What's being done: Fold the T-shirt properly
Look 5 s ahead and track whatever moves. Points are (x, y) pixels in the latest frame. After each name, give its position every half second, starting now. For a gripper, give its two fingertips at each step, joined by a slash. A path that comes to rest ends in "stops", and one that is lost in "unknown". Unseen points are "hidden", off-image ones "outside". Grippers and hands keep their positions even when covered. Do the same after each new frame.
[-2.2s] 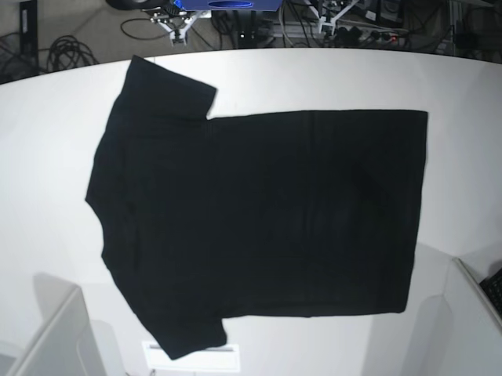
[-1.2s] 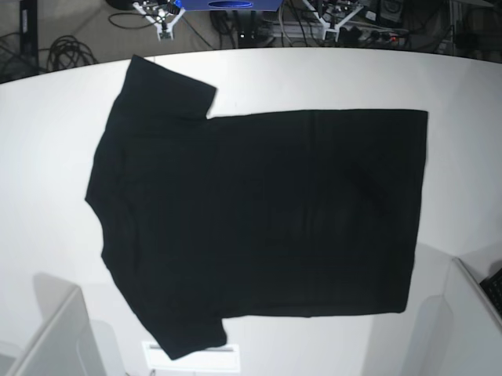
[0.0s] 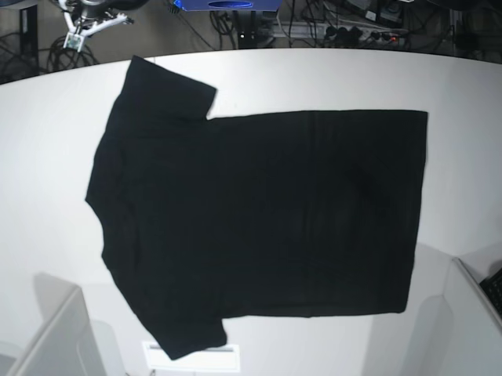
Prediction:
black T-shirt: (248, 210) (248, 210) (248, 210) (248, 210) (248, 210) (248, 210) (248, 210) (248, 209) (251, 203) (254, 195) (256, 191)
robot's left gripper: (385, 7)/(385, 7) (418, 70)/(418, 70) (421, 92)/(421, 92) (461, 87)/(437, 95) (458, 106)/(442, 119) (440, 114)/(427, 129) (421, 128)/(410, 140) (413, 128)/(412, 129) (419, 109)/(418, 109) (417, 109)/(416, 109) (417, 125)/(416, 125)
robot's right gripper: (86, 39)/(86, 39) (78, 108)/(78, 108) (111, 131)/(98, 116) (118, 120)/(105, 105) (127, 113)/(120, 106) (124, 109)/(124, 108) (124, 109)/(124, 108) (124, 110)/(124, 109) (124, 89)/(124, 89) (122, 94)/(121, 94) (118, 128)/(118, 128)

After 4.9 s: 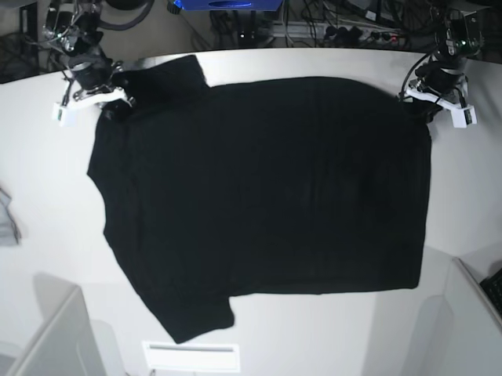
black T-shirt: (256, 190) (256, 195) (256, 201) (258, 211) (258, 218) (258, 222) stops
robot's left gripper: (417, 125)/(416, 125) (414, 137)/(413, 138) (412, 153)/(411, 153) (418, 162)/(417, 163) (421, 170)/(419, 171) (422, 182)/(421, 183) (421, 183)/(420, 183) (428, 196)/(417, 201) (479, 178)/(460, 201) (478, 126)/(460, 145) (478, 109)/(461, 127)
robot's right gripper: (117, 123)/(117, 123) (122, 152)/(122, 152) (125, 172)/(124, 172) (128, 189)/(128, 188) (132, 202)/(132, 201) (124, 212)/(123, 212) (125, 209)/(125, 209) (127, 216)/(118, 205) (92, 204)/(81, 192) (106, 164)/(95, 151) (95, 149)/(88, 133)

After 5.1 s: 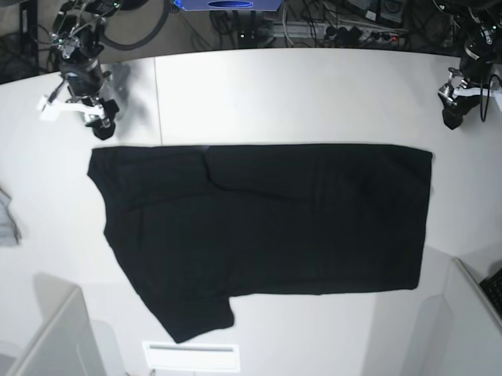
black T-shirt: (258, 223) (258, 223) (258, 223) (258, 223) (258, 223) (257, 212) (255, 198) (250, 191) (247, 186) stops
robot's left gripper: (469, 111)/(451, 129) (450, 119)/(436, 137) (450, 152)/(431, 170) (445, 154)/(429, 173) (435, 157)/(433, 159) (436, 145)/(435, 146) (440, 123)/(440, 123) (441, 103)/(441, 103) (444, 105)/(444, 106) (435, 134)/(415, 146) (416, 139)/(414, 140)
robot's right gripper: (98, 141)/(92, 125) (102, 141)/(96, 124) (102, 151)/(96, 135) (101, 164)/(96, 147) (101, 163)/(99, 155) (95, 147)/(95, 146) (93, 131)/(92, 130) (89, 112)/(88, 111) stops

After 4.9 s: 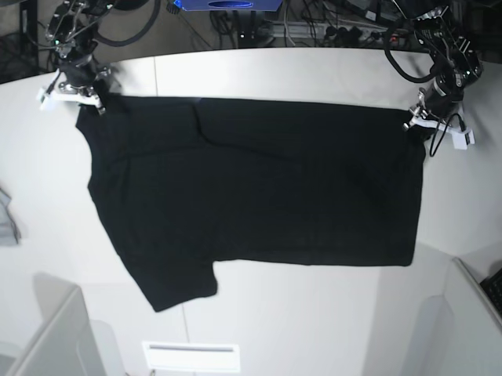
black T-shirt: (247, 186) (252, 177) (254, 164) (254, 153) stops
robot's left gripper: (416, 141)/(413, 143) (417, 125)/(416, 126) (418, 105)/(416, 106) (420, 99)/(418, 100) (420, 96)/(418, 97) (480, 102)/(456, 113) (500, 168)/(473, 177) (477, 201)/(449, 209) (482, 196)/(455, 203) stops
robot's right gripper: (90, 114)/(89, 113) (87, 113)/(86, 112) (84, 98)/(84, 96) (89, 86)/(89, 85) (89, 86)/(89, 85) (71, 103)/(64, 90) (54, 171)/(46, 158) (68, 234)/(59, 220) (108, 267)/(95, 253) (134, 262)/(114, 250) (150, 260)/(131, 250)

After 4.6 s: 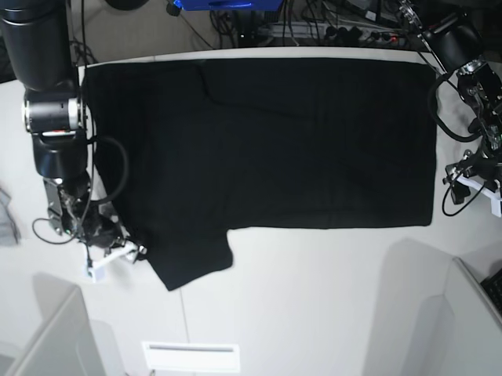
robot's left gripper: (482, 196)/(455, 203) (480, 195)/(453, 203) (468, 197)/(443, 207) (441, 222)/(416, 231) (432, 227)/(408, 235) (423, 226)/(421, 226) (425, 226)/(424, 226) (423, 227)/(422, 227) (419, 231)/(418, 231) (433, 221)/(432, 221) (442, 217)/(441, 217)
robot's right gripper: (142, 260)/(121, 249) (148, 255)/(136, 250) (143, 250)/(142, 250) (144, 251)/(143, 250) (144, 251)/(143, 250) (146, 251)/(145, 250) (151, 258)/(151, 258) (136, 253)/(135, 253) (136, 250)/(135, 249) (136, 241)/(135, 240) (138, 236)/(137, 236)

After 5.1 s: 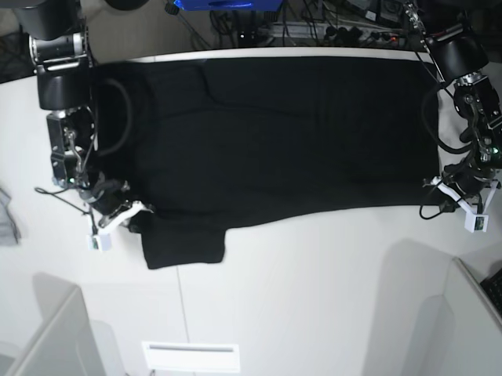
black T-shirt: (257, 143) (257, 140) (258, 131) (259, 122) (257, 115) (258, 112) (259, 109) stops
robot's left gripper: (442, 212)/(441, 212) (444, 211)/(443, 211) (454, 191)/(452, 191) (454, 185)/(452, 185) (448, 159)/(447, 158) (448, 152)/(446, 152) (445, 134)/(444, 133) (445, 127)/(443, 127) (444, 120)/(442, 119) (466, 124)/(449, 119) (445, 127)/(445, 127)
robot's right gripper: (141, 237)/(140, 236) (124, 231)/(123, 231) (114, 216)/(114, 216) (113, 197)/(112, 197) (100, 178)/(99, 177) (93, 164)/(92, 163) (97, 141)/(96, 141) (102, 130)/(101, 130) (108, 122)/(107, 122) (114, 121)/(99, 115) (121, 141)/(120, 141)

